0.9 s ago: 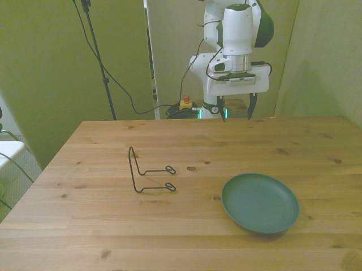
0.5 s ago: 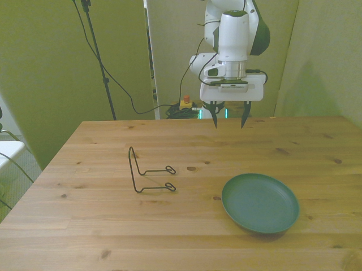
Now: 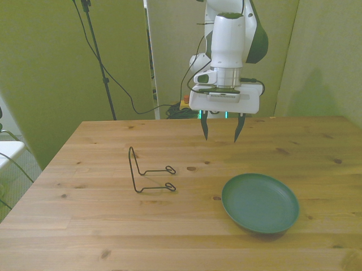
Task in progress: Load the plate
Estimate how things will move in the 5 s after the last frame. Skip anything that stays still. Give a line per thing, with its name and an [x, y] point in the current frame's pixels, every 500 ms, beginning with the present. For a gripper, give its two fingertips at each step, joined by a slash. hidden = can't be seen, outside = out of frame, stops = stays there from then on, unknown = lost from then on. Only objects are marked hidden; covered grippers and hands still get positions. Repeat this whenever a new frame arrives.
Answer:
green plate: [260, 203] [260, 203] [260, 203] [260, 203] [260, 203] [260, 203] [260, 203] [267, 204] [270, 204] [276, 201] [279, 184]
robot gripper: [206, 141]/[235, 142] [202, 155]/[231, 158] [199, 174]/[228, 180] [215, 191]/[247, 194] [212, 193]/[243, 195] [216, 197]/[242, 199] [221, 199]/[239, 200] [228, 200]/[233, 201] [231, 198]/[234, 199] [237, 189]/[240, 189] [239, 172]/[242, 172]

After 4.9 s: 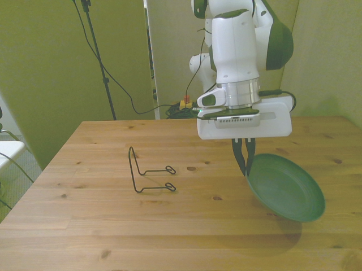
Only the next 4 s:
green plate: [285, 187] [253, 168] [219, 152] [184, 135] [165, 133] [149, 134] [146, 144] [150, 152] [152, 155]
robot gripper: [245, 176]/[248, 177] [217, 153]/[220, 154] [187, 134]/[190, 134] [158, 114]/[161, 115] [145, 108]/[148, 110] [133, 109]/[135, 111] [131, 122]/[133, 124] [135, 131]/[138, 132] [138, 133]/[140, 134]

